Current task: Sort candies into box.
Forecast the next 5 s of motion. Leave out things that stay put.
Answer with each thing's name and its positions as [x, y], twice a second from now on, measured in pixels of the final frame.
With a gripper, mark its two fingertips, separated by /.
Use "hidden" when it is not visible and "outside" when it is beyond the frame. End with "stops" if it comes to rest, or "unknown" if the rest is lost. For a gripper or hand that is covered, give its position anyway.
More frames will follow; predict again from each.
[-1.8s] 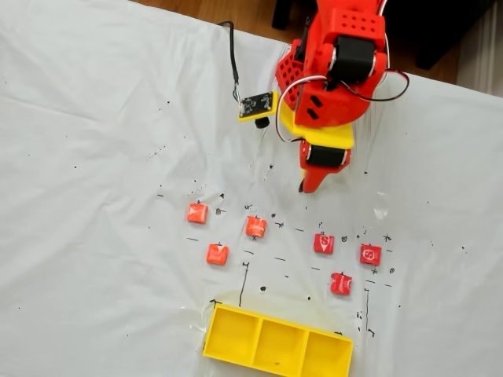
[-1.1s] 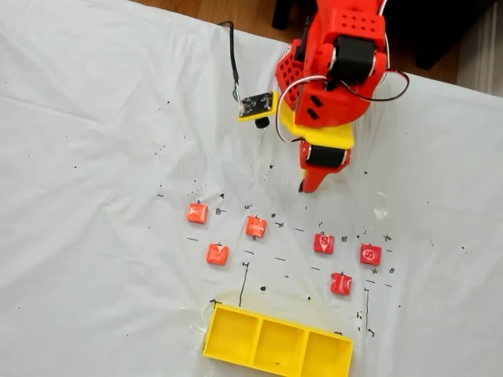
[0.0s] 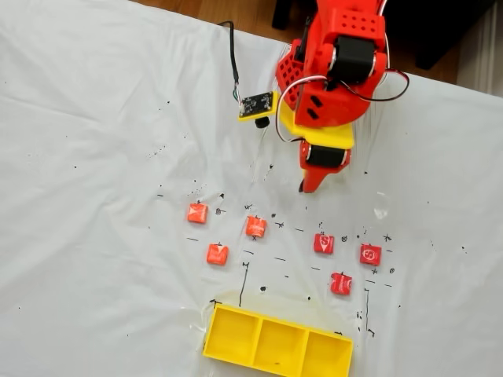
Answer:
red and yellow gripper: [303, 192]/[304, 185] [307, 195]/[308, 189] [310, 199]/[311, 192] [350, 179]/[350, 173] [374, 195]/[374, 189] [383, 223]/[384, 216] [377, 256]/[379, 237] [371, 280]/[373, 240] [369, 281]/[369, 240] [369, 285]/[368, 242] [375, 290]/[372, 245]

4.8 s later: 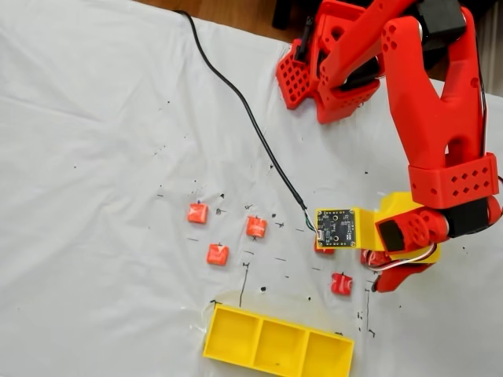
red wrapped candy: [370, 254] hidden hidden hidden [367, 273] [330, 330] [324, 347] [333, 360] [325, 357] stops
red and yellow gripper: [376, 290]/[373, 244] [374, 291]/[372, 245] [372, 287]/[371, 246] [373, 265]/[371, 246] [368, 284]/[368, 261] [328, 349]/[331, 320] [322, 365]/[325, 337] [333, 375]/[334, 349] [340, 375]/[336, 346] [344, 365]/[337, 339] [344, 313]/[343, 301]

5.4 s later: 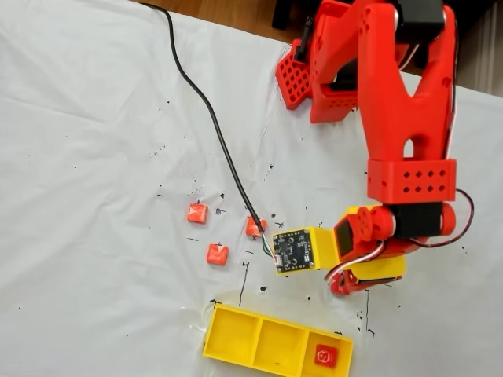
red wrapped candy: [341, 284] [341, 284] [341, 284] [335, 290] [327, 297] [319, 304] [279, 336] [281, 339] [272, 329] stops
red and yellow gripper: [344, 291]/[340, 272] [345, 301]/[341, 273] [346, 311]/[342, 274] [338, 315]/[336, 280] [328, 319]/[328, 287] [317, 322]/[320, 294] [276, 356]/[281, 326] [277, 357]/[281, 328] [286, 375]/[285, 327] [297, 338]/[298, 300] [321, 253]/[322, 242]

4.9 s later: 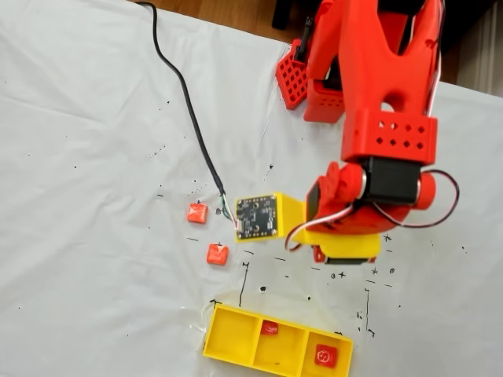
red wrapped candy: hidden [324, 243] [324, 243] [324, 243] [324, 243] [324, 243] [274, 277] [248, 305] [228, 329] hidden hidden
red and yellow gripper: [322, 253]/[323, 245] [320, 260]/[321, 231] [328, 275]/[327, 233] [324, 273]/[323, 233] [325, 273]/[324, 234] [325, 256]/[325, 234] [271, 296]/[276, 268] [245, 324]/[250, 296] [227, 348]/[231, 320] [229, 367]/[233, 322] [234, 375]/[236, 321]

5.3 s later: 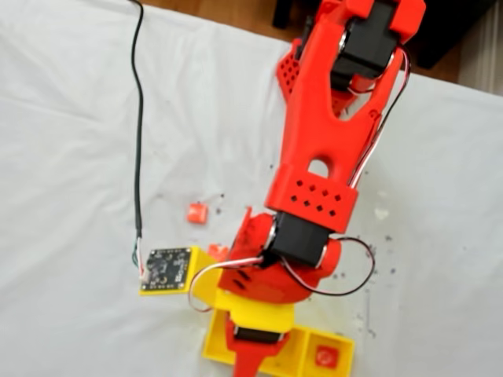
red and yellow gripper: [237, 375]/[240, 319] [245, 330]/[248, 279] [253, 283]/[257, 240] [259, 257]/[263, 217] [258, 261]/[263, 218] [253, 261]/[257, 218] [250, 262]/[255, 217] [250, 263]/[255, 218] [254, 244]/[257, 220] [264, 263]/[268, 241] [284, 297]/[287, 271]

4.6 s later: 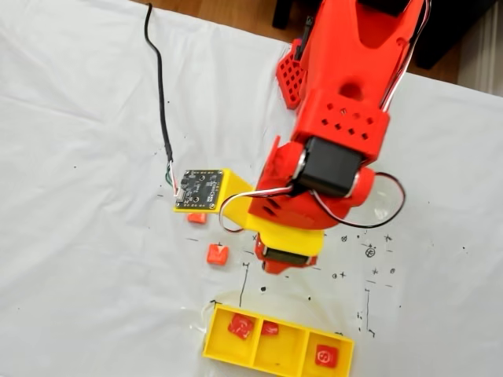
red and yellow gripper: [266, 269]/[270, 246] [288, 303]/[292, 278] [310, 337]/[313, 310] [327, 366]/[330, 336] [328, 372]/[329, 341] [334, 375]/[329, 340] [329, 361]/[326, 326] [288, 283]/[290, 275] [232, 261]/[236, 246] [213, 275]/[219, 242] [216, 286]/[221, 243]

